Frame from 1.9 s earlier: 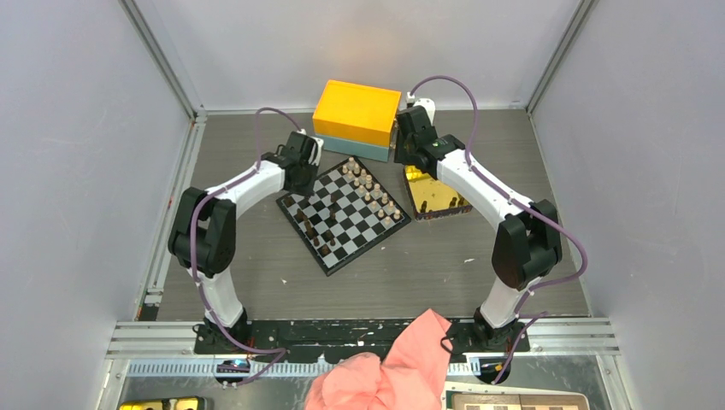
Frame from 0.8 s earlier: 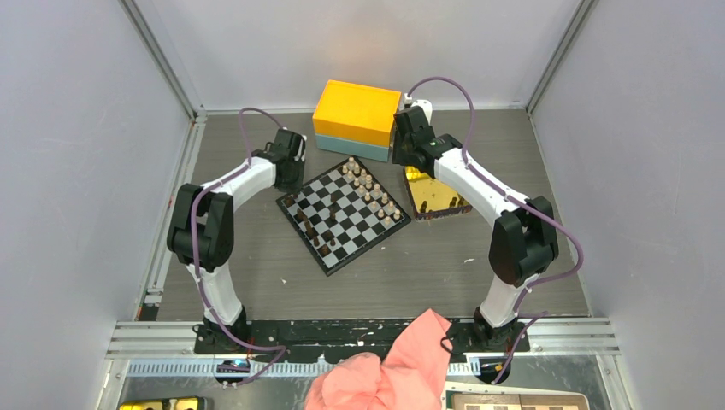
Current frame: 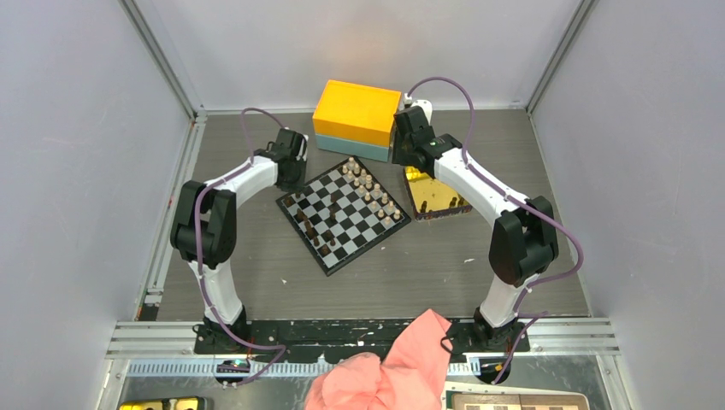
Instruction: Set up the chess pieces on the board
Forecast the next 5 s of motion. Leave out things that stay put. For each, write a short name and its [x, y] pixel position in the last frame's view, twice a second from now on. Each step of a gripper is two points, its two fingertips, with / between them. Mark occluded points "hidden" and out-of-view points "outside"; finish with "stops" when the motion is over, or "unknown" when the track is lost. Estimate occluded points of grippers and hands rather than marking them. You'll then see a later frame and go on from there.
dark chess pawn: [333, 198] [333, 198] [333, 198] [333, 198] [333, 198] [333, 198] [333, 198] hidden [306, 202] stops
robot's left gripper: [296, 191]/[299, 191] [290, 190]/[304, 191] [299, 174]/[313, 176] [331, 182]/[344, 186] [331, 190]/[343, 194] [331, 196]/[340, 199] [332, 196]/[334, 196] [316, 180]/[319, 181] [303, 195]/[306, 195] [299, 200]/[301, 200] [300, 199]/[302, 200]
robot's right gripper: [399, 156]/[411, 156] [398, 158]/[409, 158] [399, 156]/[410, 156] [426, 152]/[437, 154] stops

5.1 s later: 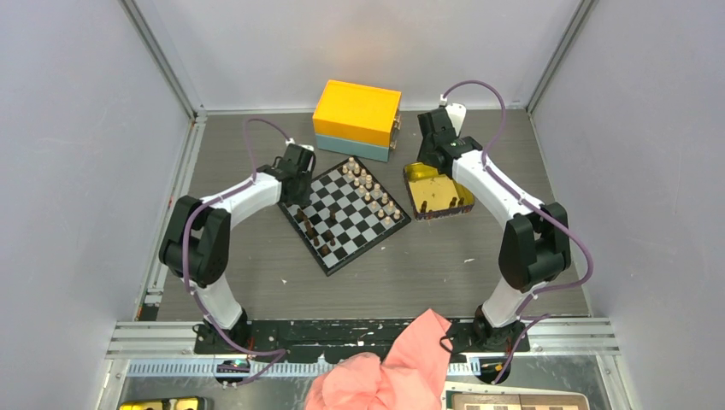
dark chess rook: [453, 203] [453, 203] [453, 203] [453, 203] [453, 203] [453, 203] [453, 203] [453, 203] [455, 203] [448, 191] [418, 182]
robot's left gripper: [300, 201]/[303, 201] [301, 201]/[303, 202] [298, 201]/[306, 202] [292, 194]/[304, 195] [286, 177]/[302, 177] [286, 174]/[302, 174] [286, 174]/[302, 174] [286, 176]/[301, 177] [285, 178]/[301, 179] [285, 180]/[301, 181] [280, 181]/[295, 181]
robot's right gripper: [428, 156]/[438, 159] [429, 160]/[439, 163] [428, 161]/[439, 163] [431, 165]/[442, 168] [449, 190]/[460, 194] [453, 196]/[463, 201] [450, 198]/[460, 203] [450, 198]/[459, 203] [456, 199]/[459, 200] [450, 187]/[453, 188] [422, 178]/[425, 179]

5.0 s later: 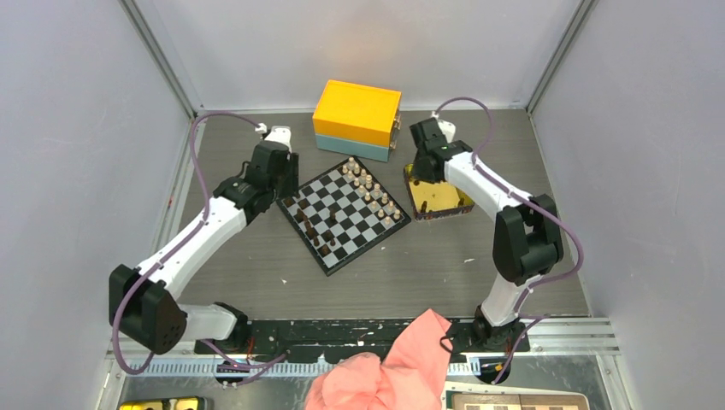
dark chess rook: [416, 181] hidden hidden hidden hidden hidden hidden [330, 258] stops
robot's left gripper: [279, 181]/[294, 182] [260, 199]/[276, 198] [246, 208]/[263, 206] [243, 209]/[260, 207] [242, 209]/[259, 207] [242, 210]/[258, 208] [240, 209]/[256, 207] [261, 188]/[287, 188] [277, 182]/[308, 185] [277, 177]/[311, 182] [277, 176]/[311, 181]
robot's right gripper: [418, 177]/[421, 178] [361, 212]/[365, 211] [335, 247]/[338, 245] [328, 251]/[331, 249] [327, 252]/[330, 251] [329, 255]/[332, 254] [324, 256]/[335, 250] [363, 186]/[376, 185] [424, 177]/[436, 180] [420, 192]/[431, 194] [419, 199]/[430, 201]

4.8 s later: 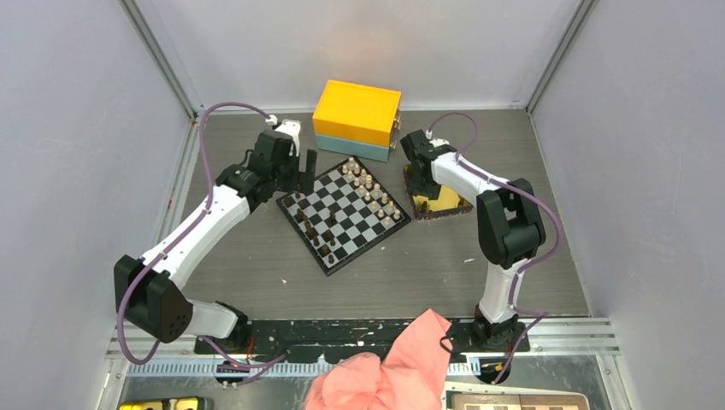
dark brown chess piece: [424, 206] [424, 206] [424, 206] [424, 196] [396, 176] [360, 178] [341, 192] [337, 198] [337, 201] [337, 204] hidden
robot's left gripper: [277, 176]/[311, 181] [277, 176]/[310, 181] [277, 176]/[310, 181] [277, 176]/[310, 181] [271, 175]/[305, 179] [262, 180]/[296, 183] stops
robot's right gripper: [418, 195]/[430, 198] [420, 201]/[427, 202] [423, 201]/[426, 202] [426, 191]/[428, 192] [409, 164]/[412, 165] [360, 171]/[363, 171] [343, 187]/[345, 186] [339, 195]/[342, 195] [335, 201]/[338, 201] stops

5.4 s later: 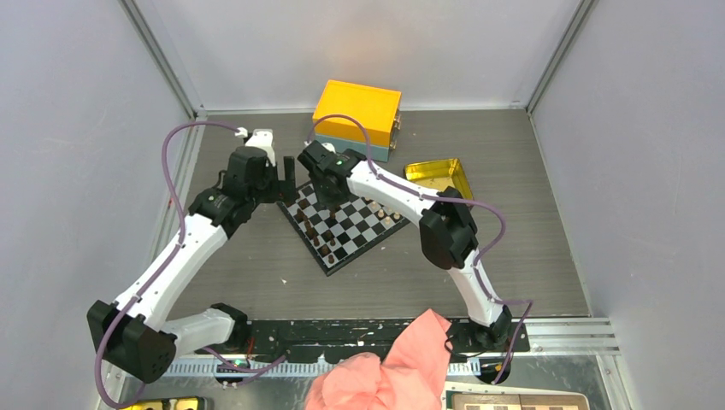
dark chess knight: [332, 214] [332, 214] [332, 214] [332, 214] [332, 214] [332, 213] hidden hidden hidden [294, 207] [294, 208]
robot's left gripper: [259, 184]/[293, 185] [255, 184]/[290, 184] [255, 185]/[289, 185] [255, 186]/[289, 187] [255, 188]/[289, 188] [248, 186]/[283, 185] [235, 185]/[271, 182] [229, 184]/[266, 179] [226, 185]/[263, 180] [227, 187]/[264, 182] [229, 190]/[266, 186]
robot's right gripper: [326, 207]/[334, 205] [325, 209]/[333, 206] [325, 212]/[332, 210] [327, 213]/[331, 212] [330, 212]/[331, 211] [330, 211]/[331, 211] [318, 198]/[319, 198] [296, 189]/[297, 189] [290, 198]/[291, 197] [290, 206]/[292, 205] [291, 206]/[293, 205]

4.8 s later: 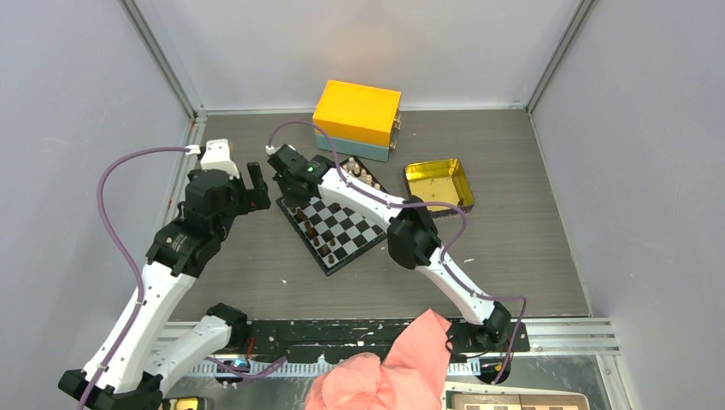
robot's left gripper: [228, 189]/[265, 184] [228, 190]/[265, 186] [229, 190]/[266, 187] [227, 189]/[265, 186] [214, 163]/[255, 158] [287, 170]/[319, 174] [317, 189]/[342, 197] [328, 200]/[343, 206] [334, 196]/[345, 200] [332, 197]/[342, 200] [334, 200]/[338, 201]
robot's right gripper: [291, 207]/[292, 206] [293, 205]/[294, 205] [290, 206]/[296, 203] [287, 205]/[295, 201] [297, 181]/[305, 178] [401, 142]/[411, 144] [424, 161]/[434, 163] stops

